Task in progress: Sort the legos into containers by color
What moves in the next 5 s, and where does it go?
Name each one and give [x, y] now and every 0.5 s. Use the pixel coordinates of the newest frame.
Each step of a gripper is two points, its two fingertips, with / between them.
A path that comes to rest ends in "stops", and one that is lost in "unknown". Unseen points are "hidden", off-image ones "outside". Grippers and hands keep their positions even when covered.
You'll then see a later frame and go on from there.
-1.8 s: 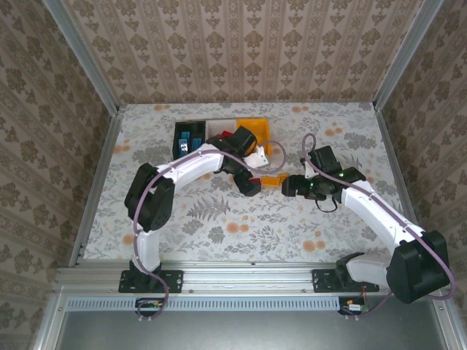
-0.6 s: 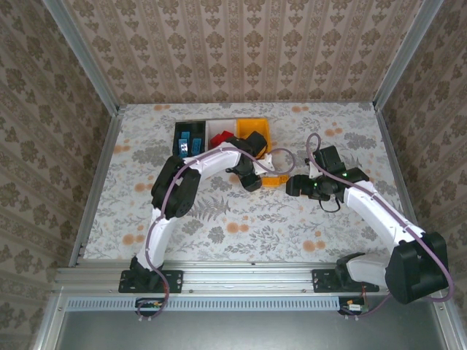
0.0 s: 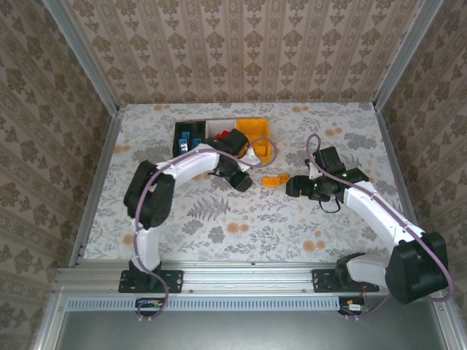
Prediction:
red lego brick: hidden [246, 172] [228, 132] [223, 131] [223, 141] stops
robot's left gripper: [243, 184]/[247, 188] [242, 177]/[248, 178] [228, 136]/[233, 135] [223, 133]/[228, 131] [218, 139]/[229, 136] [212, 137]/[232, 132] [215, 129]/[237, 129] [211, 162]/[232, 166] [195, 177]/[215, 180] [187, 181]/[207, 183] [186, 181]/[206, 182]
robot's right gripper: [289, 190]/[308, 193] [288, 192]/[307, 195] [288, 192]/[306, 195] [288, 192]/[306, 195] [288, 190]/[306, 194] [288, 191]/[306, 194] [288, 191]/[306, 195] [286, 195]/[304, 200] [271, 189]/[289, 191] [262, 188]/[280, 189] [261, 186]/[280, 186]

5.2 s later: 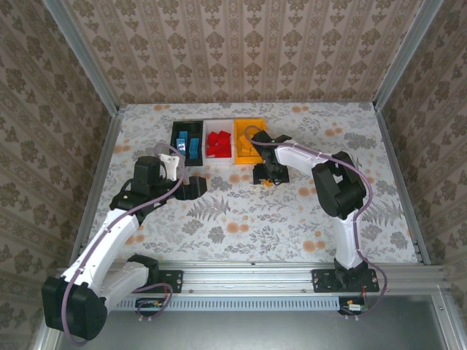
long orange lego brick: [271, 182] [271, 179] [263, 171] [241, 149] [239, 140] [248, 139] stops
small orange lego brick: hidden [285, 172] [285, 172] [285, 172] [285, 172] [284, 172] [284, 173] [286, 173] [282, 164] [268, 142] [257, 142]
robot's left gripper: [186, 181]/[206, 183] [186, 183]/[206, 184] [187, 182]/[206, 183] [182, 181]/[201, 180] [181, 185]/[200, 183] [183, 184]/[202, 181] [183, 184]/[201, 181] [183, 184]/[201, 181] [183, 184]/[202, 181] [172, 183]/[193, 178] [138, 176]/[165, 169]
robot's right gripper: [261, 182]/[279, 182] [264, 178]/[273, 177] [253, 167]/[260, 167] [219, 135]/[226, 135] [237, 131]/[251, 132] [274, 158]/[291, 158] [280, 167]/[293, 168] [283, 170]/[291, 171] [280, 165]/[287, 166] [267, 129]/[275, 130] [250, 128]/[272, 129]

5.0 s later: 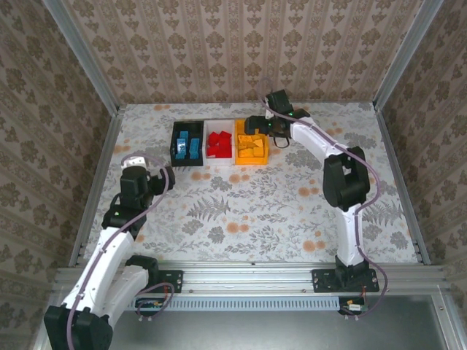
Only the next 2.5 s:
robot's left gripper: [139, 177]/[165, 169] [129, 172]/[155, 167] [140, 168]/[165, 167] stops
robot's right gripper: [250, 128]/[272, 129] [310, 154]/[335, 157] [314, 160]/[338, 161] [310, 163]/[334, 163] stops

